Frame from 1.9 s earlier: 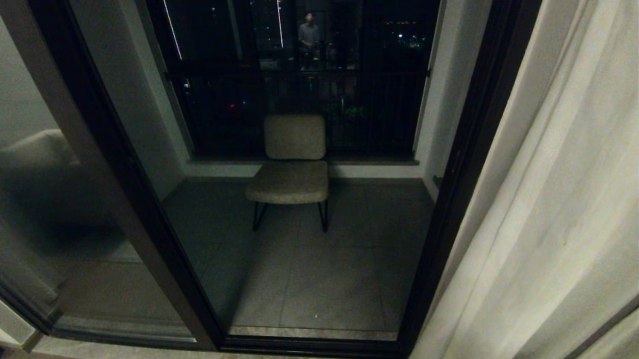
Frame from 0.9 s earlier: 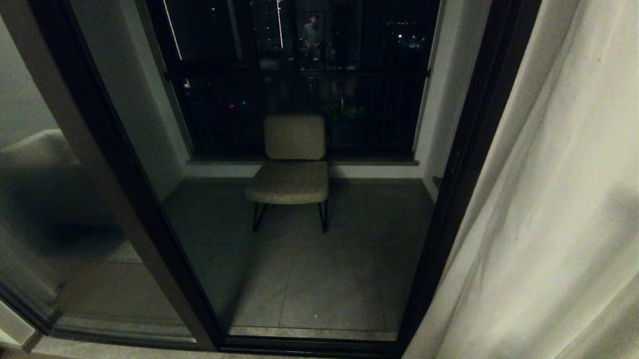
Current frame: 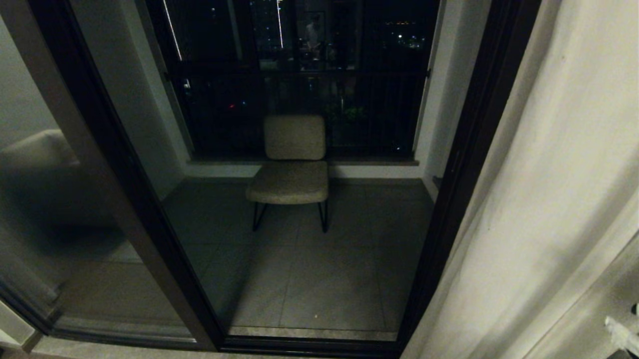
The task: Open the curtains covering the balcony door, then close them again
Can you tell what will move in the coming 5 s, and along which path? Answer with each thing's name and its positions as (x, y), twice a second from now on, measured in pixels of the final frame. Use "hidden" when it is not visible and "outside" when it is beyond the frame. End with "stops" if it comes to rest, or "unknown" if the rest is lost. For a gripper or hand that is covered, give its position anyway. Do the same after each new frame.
robot's right gripper: (623, 321) outside outside outside stops

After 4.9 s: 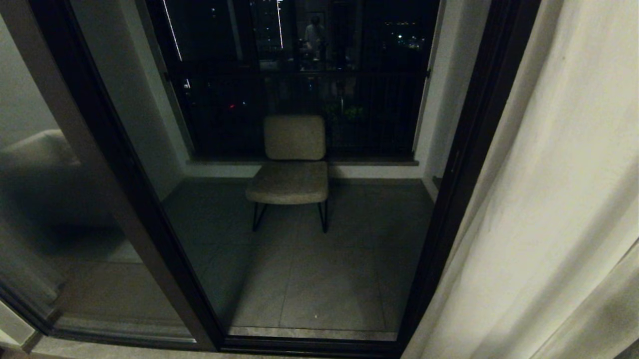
robot's right gripper: outside outside outside outside outside outside outside outside (617, 4) stops

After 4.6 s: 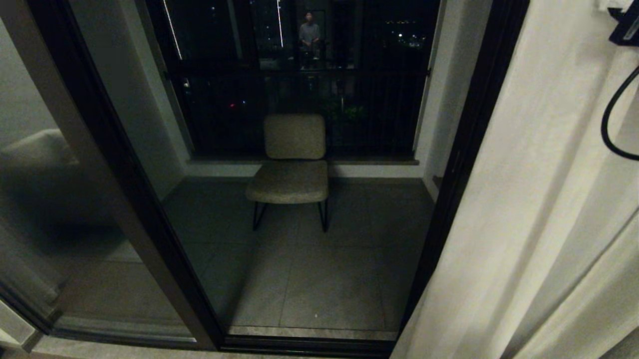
white curtain: (545, 206) (545, 206) (545, 206) (548, 210) (557, 221) (567, 233) (563, 233) (559, 232) (551, 227) stops
robot's right gripper: (610, 1) outside outside outside (636, 1) outside outside (620, 4) (606, 7) stops

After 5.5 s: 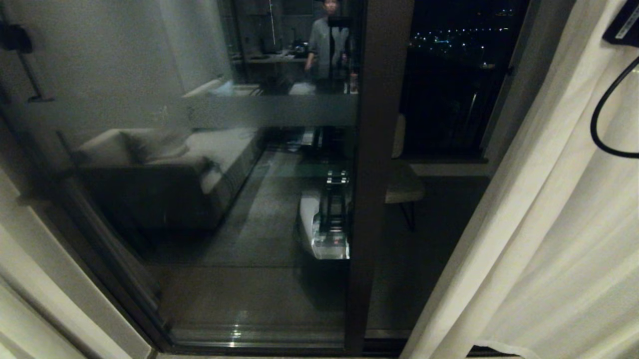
white curtain: (554, 221) (552, 220) (552, 219) (553, 219) (550, 216) (546, 212) (540, 205) (528, 191) (517, 186) (514, 186) (519, 190)
robot's right gripper: (601, 6) (601, 5) (603, 3) (607, 1) outside outside outside outside outside outside (492, 14)

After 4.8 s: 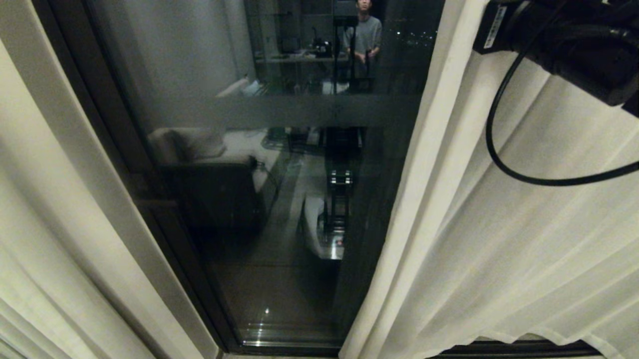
white curtain: (512, 186) (530, 196) (563, 221) (570, 225) (565, 220) (555, 214) (547, 209) (549, 211) (555, 214) (561, 218) (562, 218)
robot's right gripper: outside (526, 74) (585, 162) (609, 202) outside outside outside outside stops

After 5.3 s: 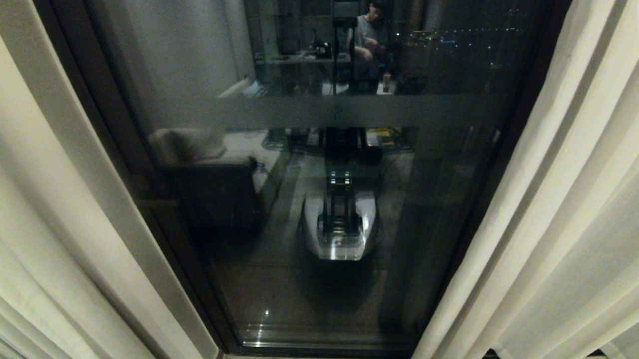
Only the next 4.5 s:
white curtain: (561, 218) (558, 216) (557, 215) (568, 230) (578, 247) (584, 273) stops

